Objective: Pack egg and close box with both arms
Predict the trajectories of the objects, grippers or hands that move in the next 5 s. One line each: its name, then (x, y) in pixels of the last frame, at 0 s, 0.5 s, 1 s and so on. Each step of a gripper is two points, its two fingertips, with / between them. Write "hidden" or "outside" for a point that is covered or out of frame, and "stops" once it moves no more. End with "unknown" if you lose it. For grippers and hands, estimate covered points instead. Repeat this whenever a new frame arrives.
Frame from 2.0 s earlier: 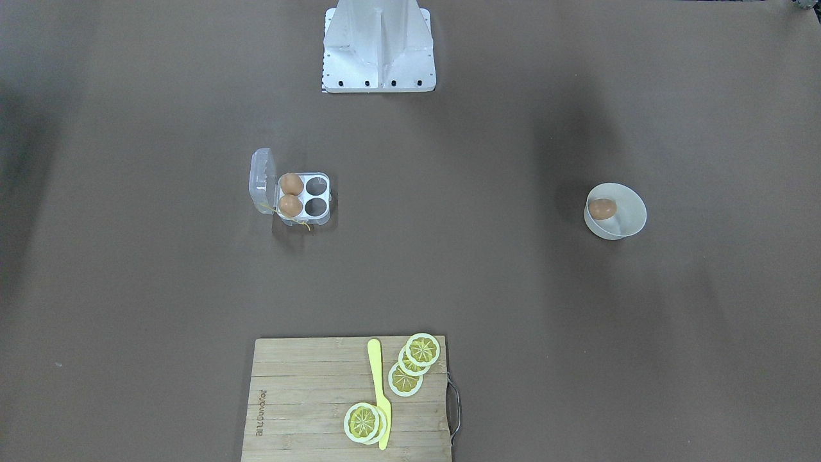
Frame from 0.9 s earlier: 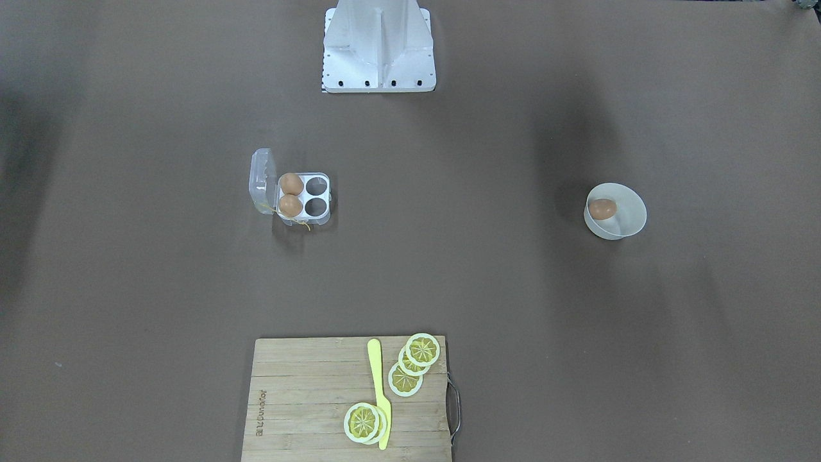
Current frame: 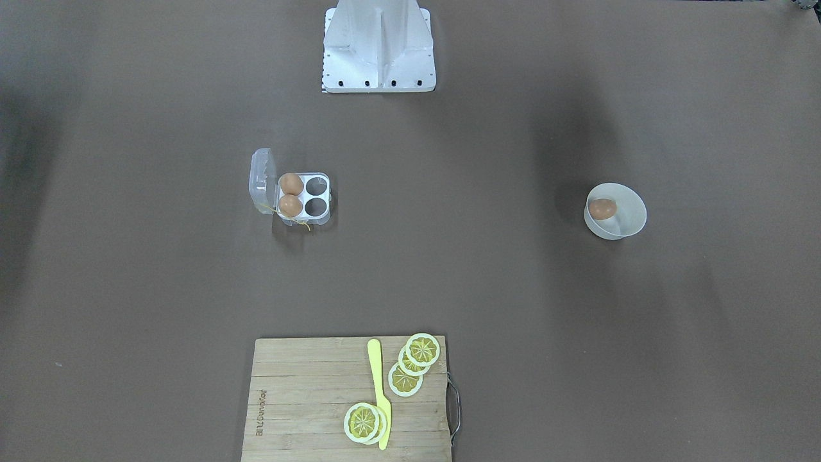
robot's left gripper: outside outside outside outside outside/(804, 167) (746, 177)/(699, 178) (676, 183)/(632, 188) (651, 196)/(612, 199) (647, 209)/(609, 211) (639, 208)/(602, 210) (632, 206)/(594, 208)

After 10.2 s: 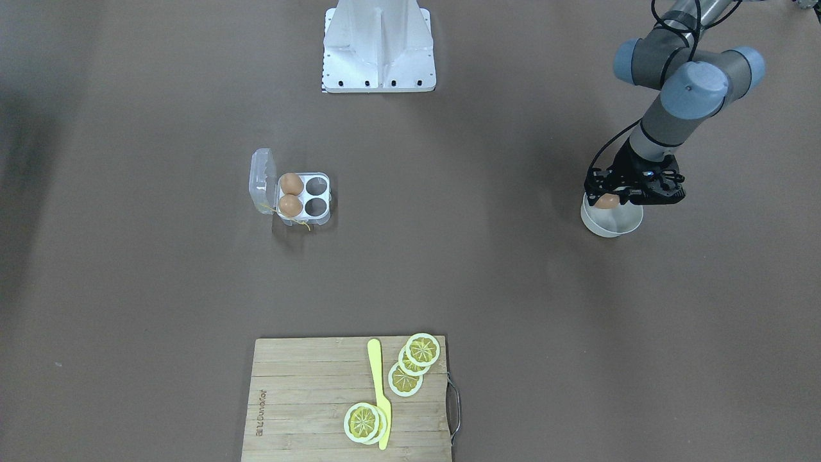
brown egg: (607, 200) (610, 200) (614, 199) (605, 201) (561, 203) (453, 191) (362, 179) (337, 182) (318, 184) stops
robot's left gripper: (618, 202)/(591, 203) (617, 201)/(590, 201) (618, 199)/(591, 199) (629, 201)/(601, 202) (577, 206)/(551, 209) (457, 188)/(432, 189) (366, 182)/(342, 181) (339, 188)/(316, 186) (328, 186)/(305, 184) (327, 184)/(304, 182) (331, 182)/(300, 179)

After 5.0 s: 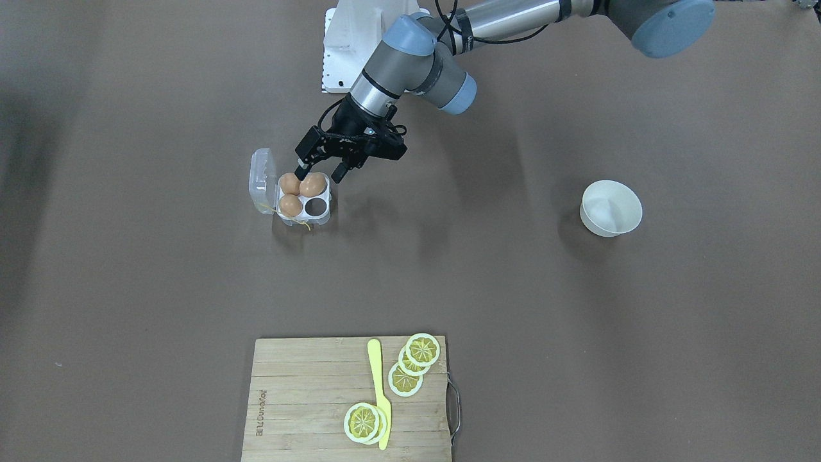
robot's left gripper: (331, 182)/(300, 179) (332, 183)/(299, 180) (350, 204)/(315, 203) (420, 218)/(386, 225) (468, 217)/(438, 226) (479, 218)/(451, 229) (484, 219)/(457, 230) (488, 220)/(461, 232) (491, 220)/(464, 232) (493, 221)/(467, 233) (497, 219)/(471, 231)
robot's right gripper: outside outside outside outside (101, 216)/(53, 229) (206, 206)/(164, 220) (224, 201)/(208, 207) (239, 192)/(239, 192) (260, 180)/(260, 180) (317, 170)/(317, 170) (316, 170)/(315, 170)

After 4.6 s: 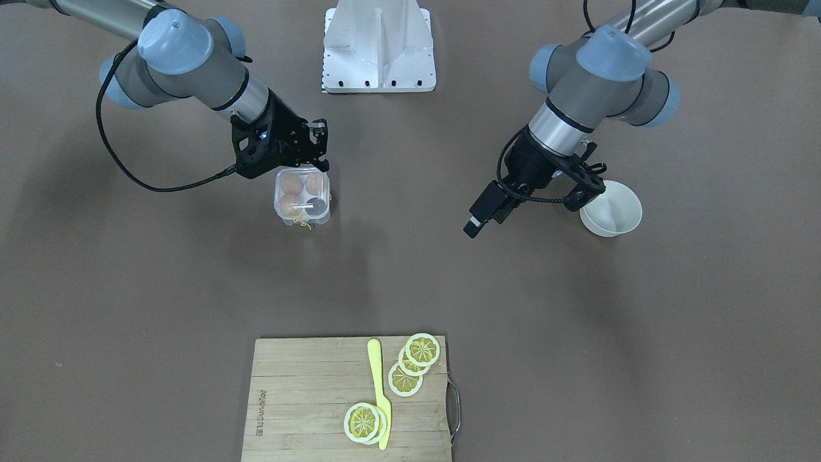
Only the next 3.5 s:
robot's left gripper: (495, 221)/(469, 234) (498, 219)/(471, 230) (574, 233)/(537, 236) (729, 214)/(683, 212) outside/(800, 176) outside outside outside
robot's right gripper: (324, 167)/(324, 167) (307, 176)/(294, 181) (158, 228)/(106, 233) outside outside outside stops

